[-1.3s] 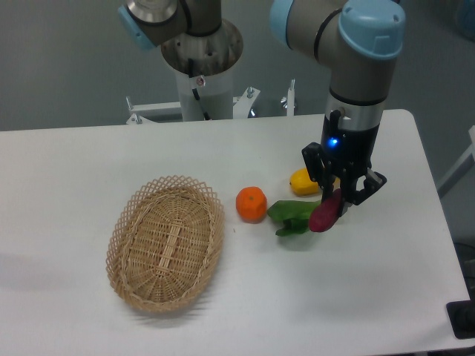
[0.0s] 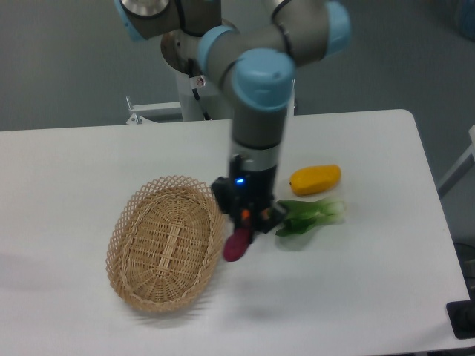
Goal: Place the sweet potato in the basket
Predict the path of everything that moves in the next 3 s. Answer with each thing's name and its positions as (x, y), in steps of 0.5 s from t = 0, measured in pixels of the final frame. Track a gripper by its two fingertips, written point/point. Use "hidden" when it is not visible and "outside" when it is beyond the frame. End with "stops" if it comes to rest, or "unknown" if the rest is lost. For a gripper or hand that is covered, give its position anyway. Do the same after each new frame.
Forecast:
purple sweet potato: (240, 239) (207, 242) (174, 245) (165, 246) stops
gripper: (252, 239)/(240, 233) (190, 246)/(179, 241) (176, 248)/(167, 242) (171, 248)/(160, 239) (181, 259)/(150, 238) (250, 262)/(210, 248) (336, 220)/(295, 199)

